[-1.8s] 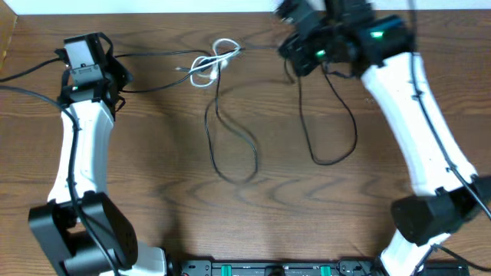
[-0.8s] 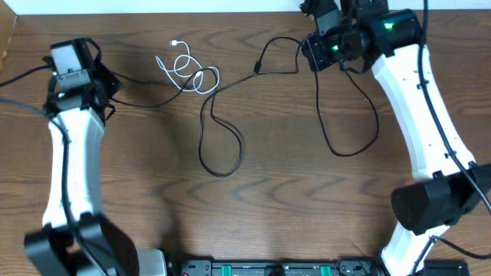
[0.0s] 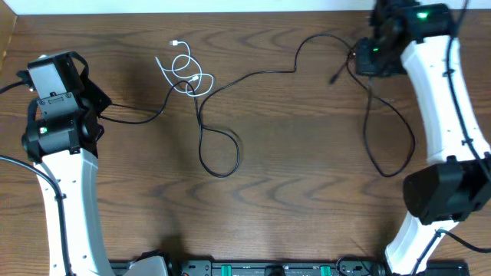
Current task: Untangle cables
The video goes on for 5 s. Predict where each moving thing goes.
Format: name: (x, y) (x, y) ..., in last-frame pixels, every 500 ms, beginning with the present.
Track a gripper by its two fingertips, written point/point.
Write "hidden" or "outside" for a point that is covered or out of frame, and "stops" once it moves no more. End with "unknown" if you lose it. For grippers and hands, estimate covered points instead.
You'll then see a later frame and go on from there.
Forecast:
short black cable: (382, 113) (364, 109) (364, 110) (363, 111) (367, 114) (374, 116) (419, 119) (472, 123) (476, 145) (470, 160) hidden
robot's left gripper: (77, 98)/(79, 97) (78, 96)/(79, 95) (87, 100)/(89, 99) (88, 101)/(89, 100) (88, 101)/(89, 100) (87, 101)/(89, 100) (87, 99)/(89, 98) (87, 97)/(89, 96) (88, 97)/(90, 96) (88, 97)/(90, 96) (92, 96)/(94, 95)
robot's right gripper: (371, 70)/(371, 70) (369, 81)/(376, 81) (339, 83)/(370, 76) (335, 86)/(360, 78) (351, 91)/(351, 91) (367, 70)/(367, 70) (453, 62)/(453, 62) outside outside outside (436, 58)/(473, 68)

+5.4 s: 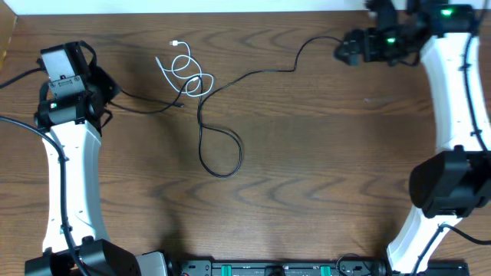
white cable: (185, 72) (183, 77) (182, 82) (183, 86) (186, 89) (186, 90) (185, 90) (186, 89) (217, 71) (295, 65) (324, 83)
long black cable: (219, 107) (219, 100) (219, 94) (219, 96) (218, 104) (215, 112) (215, 112) (215, 113) (215, 117) stops
robot's left gripper: (95, 85)/(97, 84) (98, 43)/(99, 42) outside outside (82, 74)/(83, 73) (63, 107)/(65, 106) (64, 107)/(65, 106) (65, 106)/(66, 105) (67, 106)/(69, 104) (68, 103)/(69, 102) (68, 101)/(69, 100)
robot's right gripper: (330, 52)/(362, 47) (255, 54)/(284, 43) (236, 59)/(262, 47) (216, 79)/(235, 67) (195, 88)/(214, 83) (198, 101)/(214, 100) (200, 115)/(209, 114) (207, 120)/(207, 120) (239, 64)/(239, 64) (346, 37)/(346, 37) (330, 76)/(330, 76)

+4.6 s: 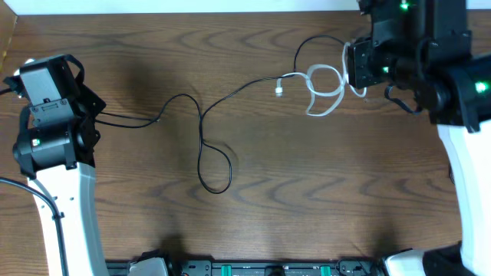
white cable: (325, 83) (323, 83) (322, 83) (321, 83) (323, 83) (336, 80) (365, 83) (395, 85) (398, 90) (370, 99) (343, 108)
long black cable: (215, 117) (215, 117) (215, 117) (215, 117) (215, 117) (216, 118) (219, 121) (222, 124) (229, 128) (238, 134) (248, 140)
robot's left gripper: (68, 103)/(70, 102) (68, 101)/(69, 100) (68, 101)/(69, 100) (68, 101)/(69, 99) (68, 101)/(69, 99) (67, 100)/(69, 99) (73, 99)/(74, 98) (82, 95)/(83, 94) (94, 97)/(96, 96) stops
robot's right gripper: (349, 51)/(349, 51) (321, 75)/(321, 75) (298, 86)/(319, 81) (302, 83)/(321, 78) (314, 86)/(314, 86) (350, 40)/(350, 40) (364, 40)/(364, 40) (402, 40)/(402, 40) (465, 41)/(465, 41) (346, 63)/(346, 63) (320, 102)/(338, 100)

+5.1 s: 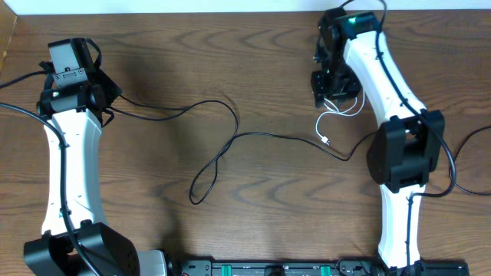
white cable: (339, 110) (335, 114) (333, 119) (335, 88) (383, 89) (442, 101) (477, 108) stops
long black cable: (249, 141) (249, 141) (249, 141) (249, 141) (249, 141) (249, 141) (253, 143) (261, 148) (269, 152) (272, 161) (272, 165)
robot's left gripper: (95, 95)/(96, 94) (94, 95)/(95, 94) (94, 95)/(95, 94) (94, 94)/(95, 93) (94, 93)/(95, 92) (94, 93)/(95, 92) (94, 93)/(95, 92) (116, 82)/(117, 81) (197, 102)/(201, 103) (219, 131)/(237, 133) (183, 102)/(213, 97)
robot's right gripper: (317, 105)/(336, 102) (315, 115)/(331, 114) (317, 119)/(317, 119) (334, 78)/(334, 78) (431, 78)/(431, 78) outside outside (473, 67)/outside (408, 60)/(446, 75) (336, 73)/(374, 76) (277, 104)/(308, 94)

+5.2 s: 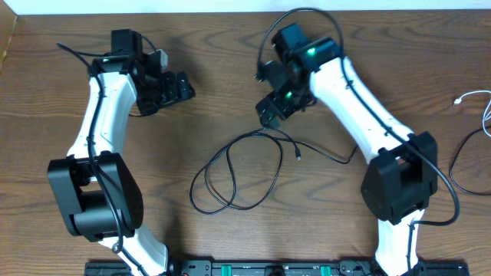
white cable: (479, 110) (479, 110) (479, 110) (479, 110) (479, 110) (479, 110) (479, 110) (481, 99) stops
long black cable: (272, 165) (272, 165) (272, 164) (293, 136) (328, 90) (382, 90) (447, 120) (466, 145) (468, 150) stops
robot's left gripper: (165, 102)/(194, 93) (161, 101)/(189, 91) (161, 101)/(189, 91) (161, 100)/(189, 91) (160, 99)/(189, 89) (160, 95)/(188, 86) (160, 91)/(188, 83) (159, 91)/(188, 82) (156, 82)/(185, 74) (123, 72)/(161, 63) (122, 75)/(161, 67)
robot's right gripper: (263, 123)/(290, 103) (261, 151)/(276, 126) (265, 147)/(276, 128) (278, 121)/(278, 121) (331, 57)/(331, 57) (434, 53)/(434, 53) outside outside (472, 41)/outside (343, 43)/(388, 35) (311, 53)/(354, 40)

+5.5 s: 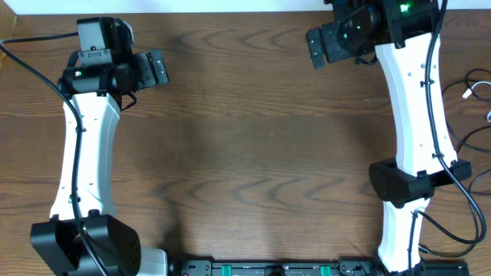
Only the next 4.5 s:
robot's left gripper: (123, 75)/(161, 67) (122, 75)/(161, 67) (123, 76)/(161, 67) (123, 76)/(161, 67) (123, 76)/(161, 67) (123, 76)/(161, 67) (119, 79)/(158, 70) (110, 86)/(153, 78) (121, 138)/(162, 131) (127, 156)/(166, 149)
robot's right gripper: (313, 54)/(357, 42) (346, 40)/(396, 26) (382, 115)/(432, 110) (369, 152)/(414, 148) stops

